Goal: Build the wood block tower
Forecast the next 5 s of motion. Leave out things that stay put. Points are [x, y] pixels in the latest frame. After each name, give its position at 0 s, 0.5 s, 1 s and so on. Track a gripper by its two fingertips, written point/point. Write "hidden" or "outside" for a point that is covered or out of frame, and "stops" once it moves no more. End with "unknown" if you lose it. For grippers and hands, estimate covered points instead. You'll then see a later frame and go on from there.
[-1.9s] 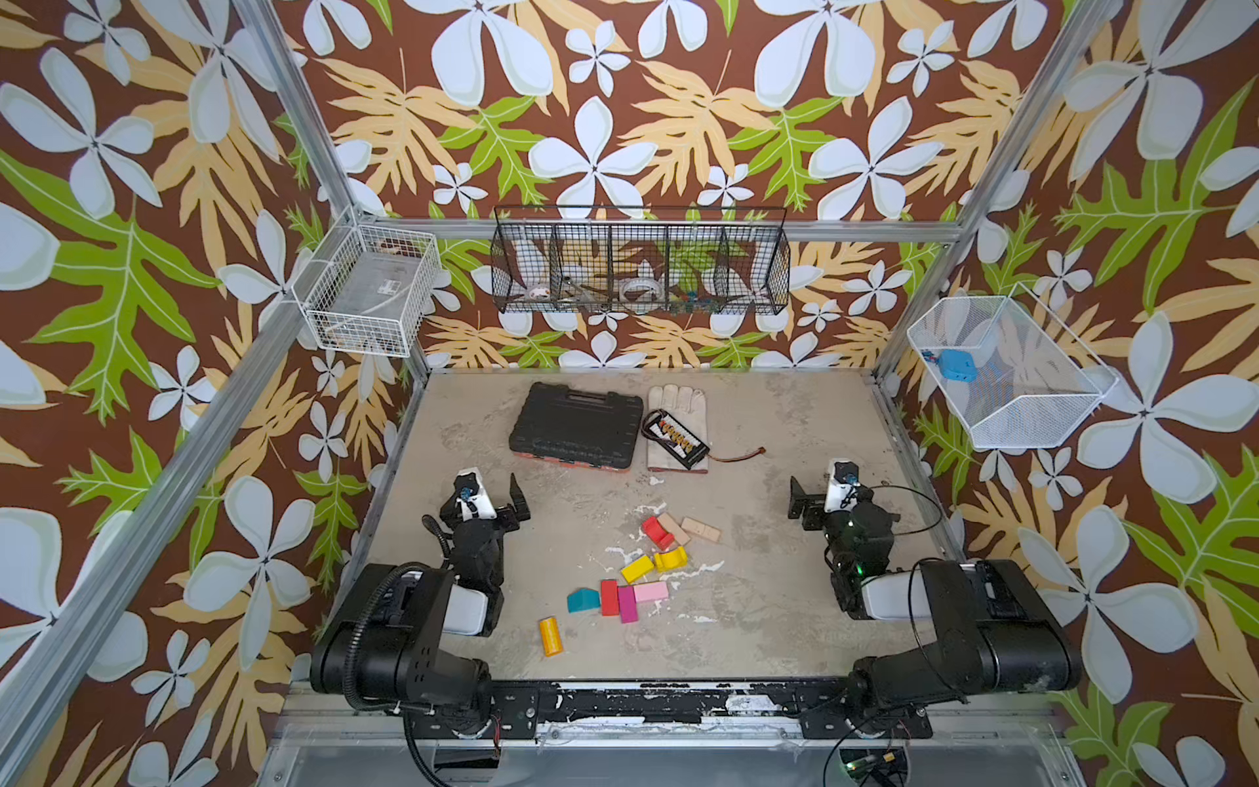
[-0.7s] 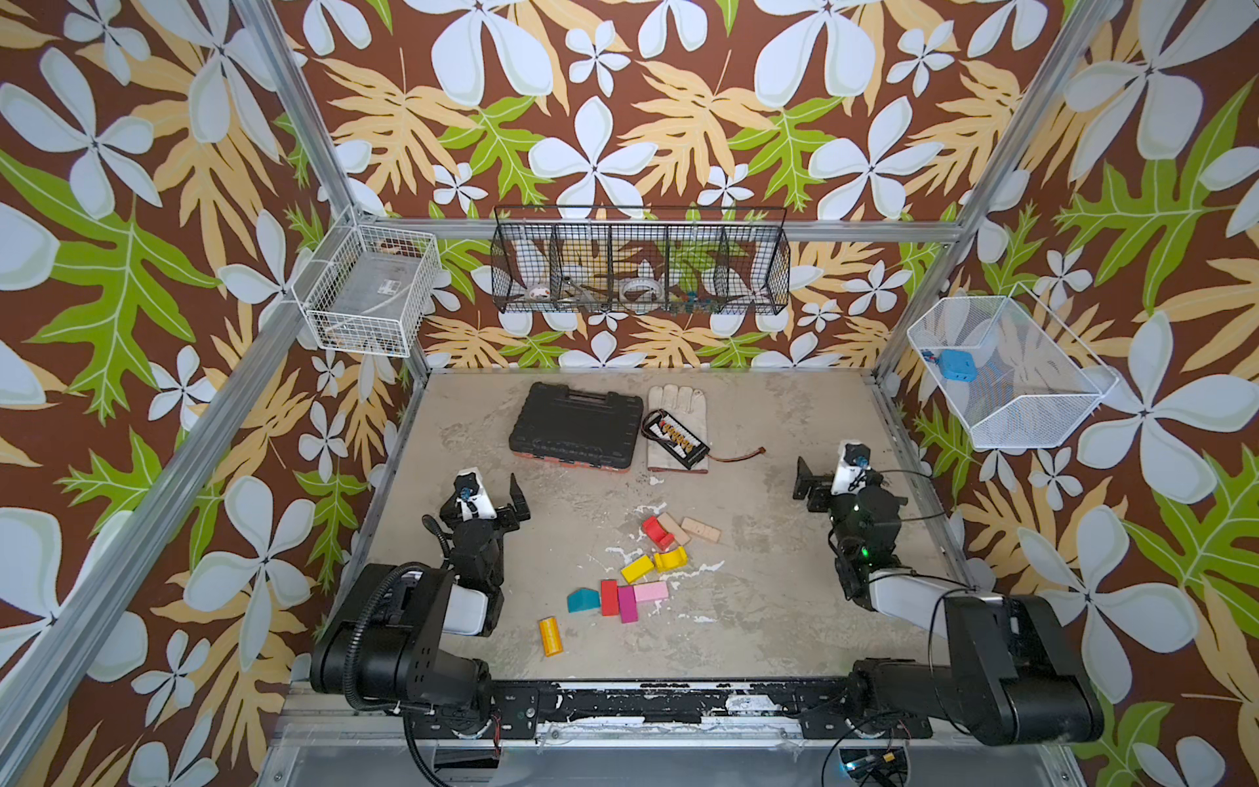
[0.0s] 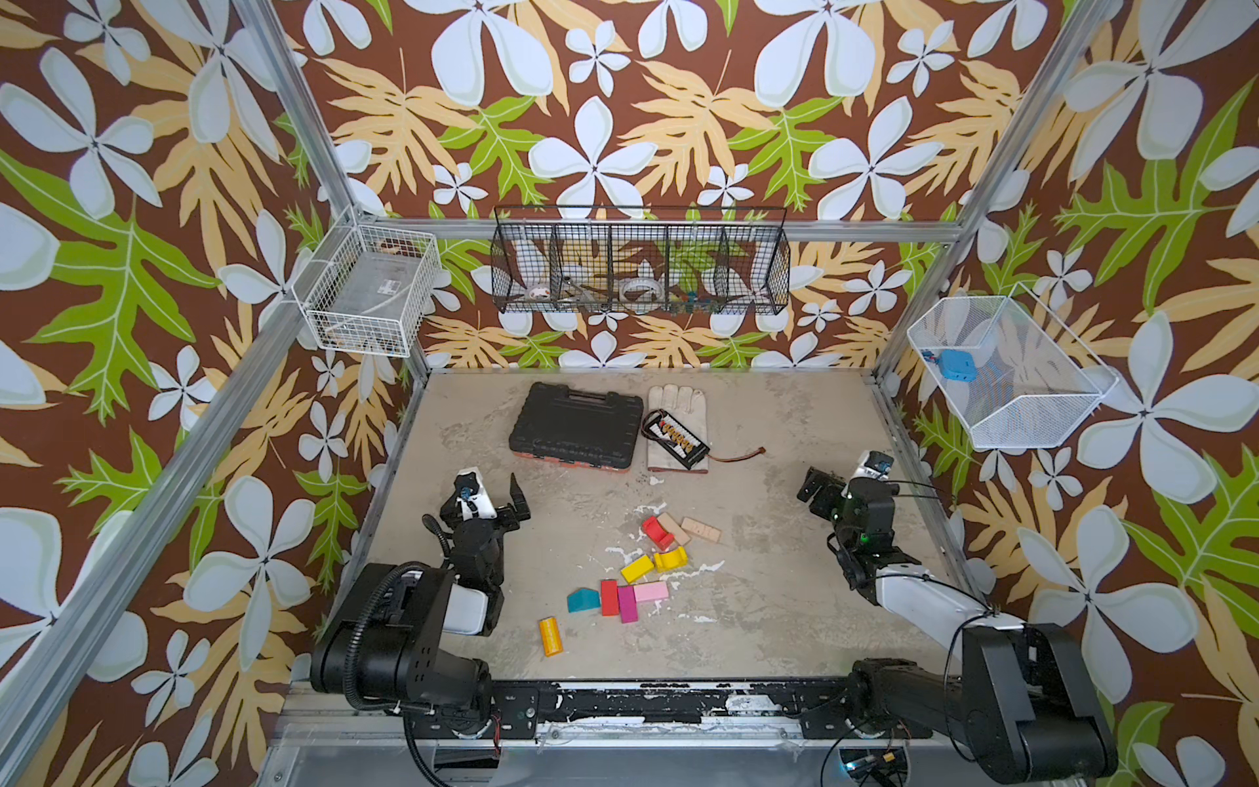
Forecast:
robot's left gripper: [461, 486]/[512, 475] [472, 447]/[525, 437] [482, 515]/[526, 497] [500, 514]/[542, 500] stops
robot's right gripper: [812, 469]/[856, 489] [766, 466]/[811, 474] [748, 512]/[788, 515] [730, 520]/[770, 520] [719, 537]/[759, 532] [690, 538]/[723, 529] [693, 530]/[719, 524] [692, 522]/[711, 518] [704, 526]/[716, 524] [708, 528]/[718, 527] [728, 529]/[738, 529]

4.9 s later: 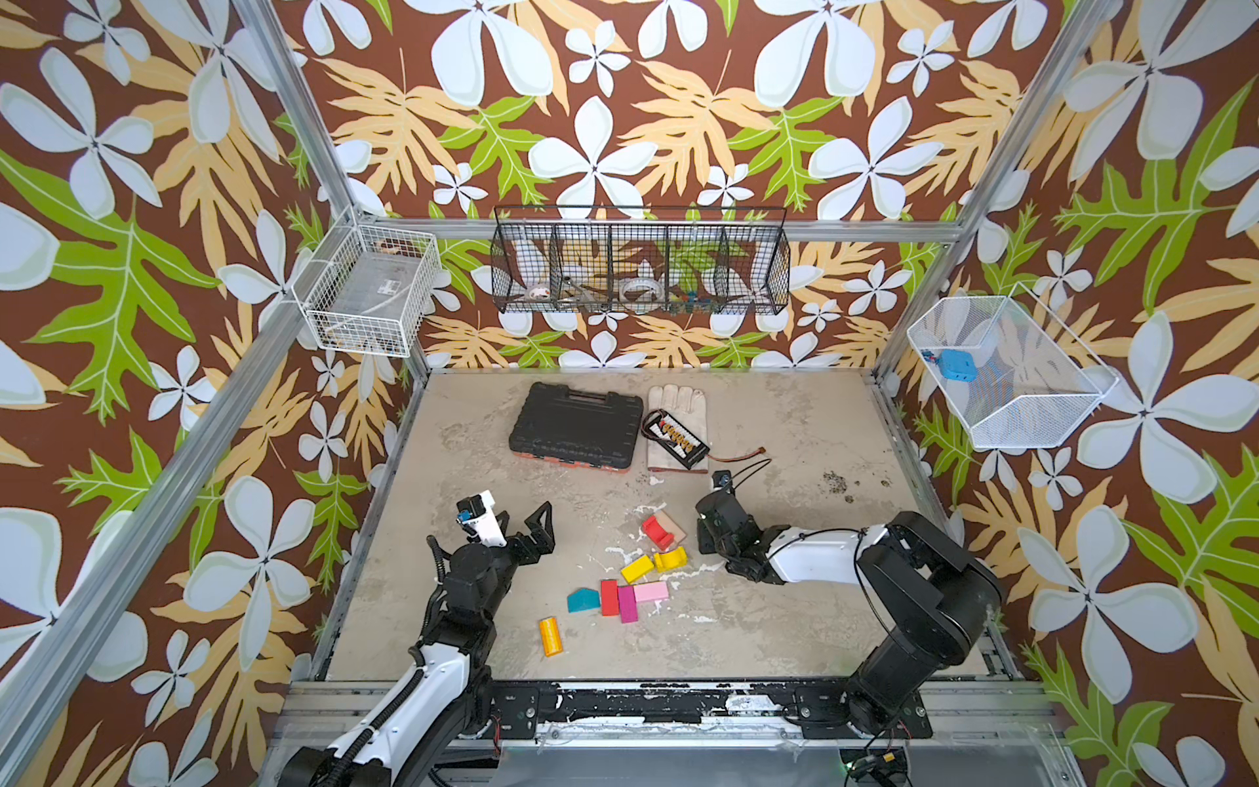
robot's left gripper: [506, 512]/[548, 504] [506, 511]/[548, 503] [506, 511]/[548, 503] [506, 511]/[548, 503] [506, 511]/[548, 503] [494, 510]/[536, 496] [484, 507]/[526, 487] [484, 514]/[525, 497] stops
robot's right gripper: [710, 522]/[720, 521] [753, 537]/[764, 538] [752, 537]/[762, 538] [748, 537]/[765, 539] [749, 541]/[770, 544] [697, 539]/[742, 534] [665, 550]/[706, 537] [653, 551]/[693, 537] [658, 542]/[694, 532] [672, 539]/[706, 529] [676, 524]/[707, 518]

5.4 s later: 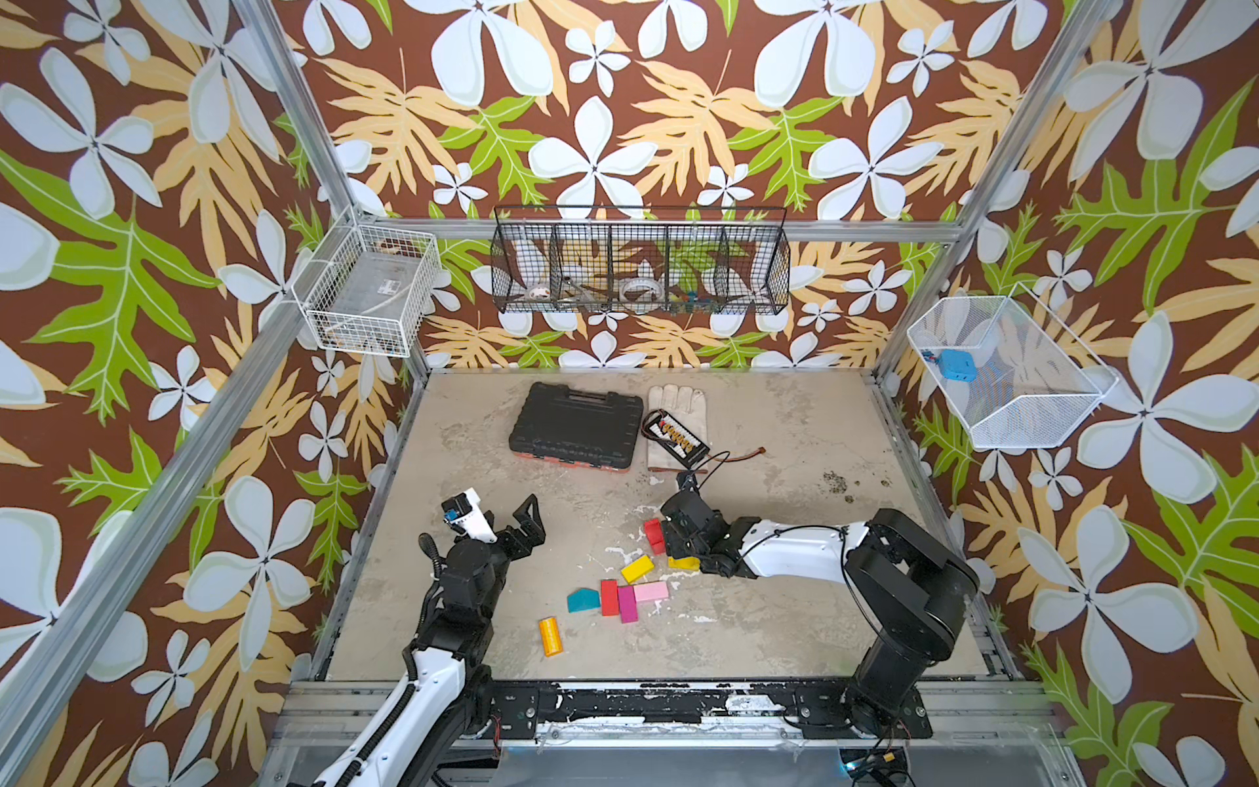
robot's right gripper: [668, 528]/[700, 521] [660, 525]/[688, 518] [677, 522]/[692, 519] [706, 521]/[716, 520] [725, 531]/[735, 531] [735, 530]/[745, 530] [740, 535]/[758, 537] [741, 532]/[777, 536] [741, 537]/[789, 545] [738, 538]/[786, 545] [742, 537]/[778, 542]

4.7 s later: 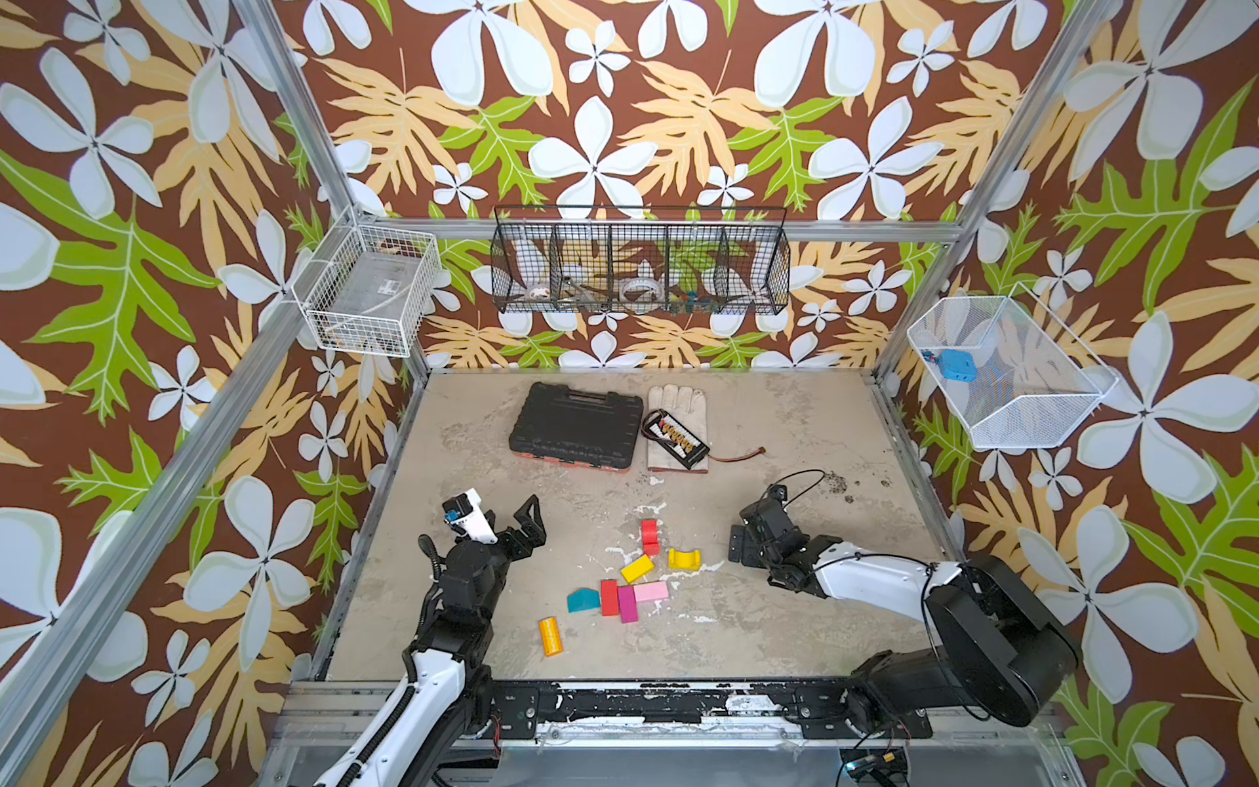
robot's right gripper: [736, 538]/[784, 545] [742, 537]/[775, 542] [742, 536]/[772, 540] [737, 536]/[763, 539] [736, 543]/[775, 547] [744, 556]/[780, 560] [744, 556]/[779, 560] [734, 553]/[776, 556] [690, 565]/[734, 556] [668, 567]/[704, 560] [692, 556]/[719, 553]

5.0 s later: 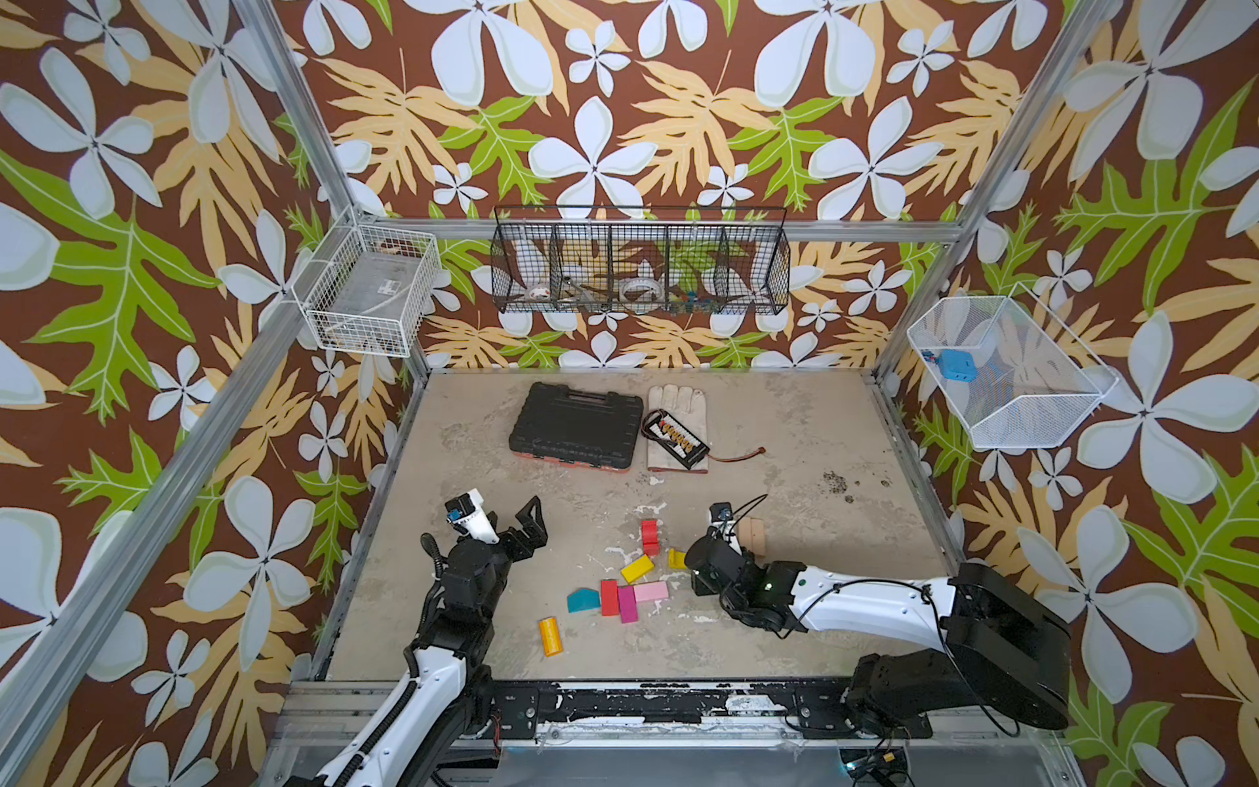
yellow arch block: [683, 561] [683, 561] [683, 561] [685, 561] [686, 560] [694, 555] [721, 540] [740, 521] [747, 513] [751, 513] [751, 523]
robot's left gripper: [494, 513]/[536, 499] [495, 513]/[536, 499] [509, 510]/[550, 504] [517, 502]/[554, 492] [530, 503]/[560, 499] [542, 502]/[568, 504] [544, 502]/[569, 504] [545, 502]/[569, 503] [549, 503]/[572, 504] [558, 501]/[580, 506] [559, 500]/[581, 506]
robot's right gripper: [692, 556]/[719, 553] [690, 559]/[711, 556] [686, 558]/[704, 556] [690, 553]/[709, 551] [692, 553]/[703, 551] [697, 548]/[699, 548] [733, 531]/[736, 531] [764, 487]/[767, 487] [763, 500]/[765, 500] [762, 503]/[764, 503] [766, 516]/[768, 516]

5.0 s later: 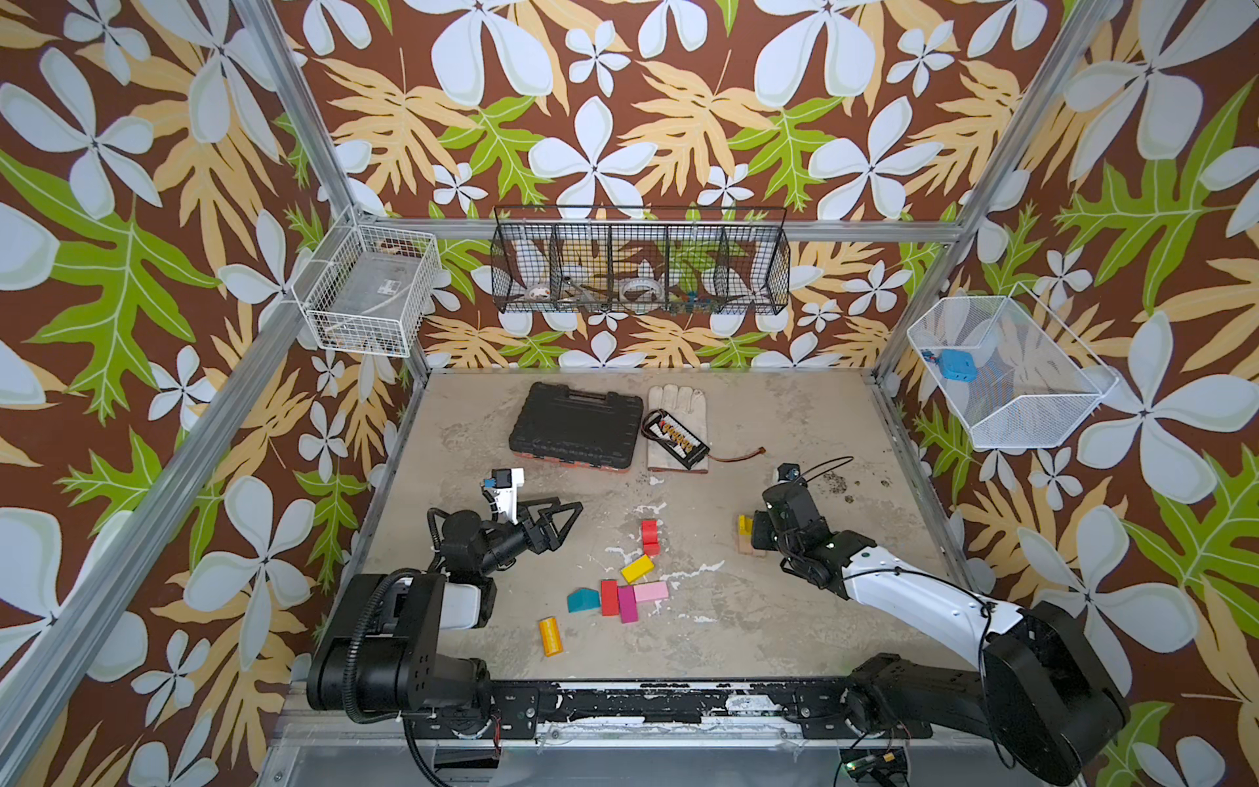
robot's right gripper: [765, 517]/[767, 517] [761, 521]/[763, 521] [761, 520]/[763, 520] [763, 518]/[765, 518] [763, 518]/[765, 518] [759, 517]/[771, 519] [760, 516]/[770, 518] [754, 510]/[773, 512] [673, 526]/[697, 516] [649, 543]/[675, 528] [645, 543]/[671, 527]

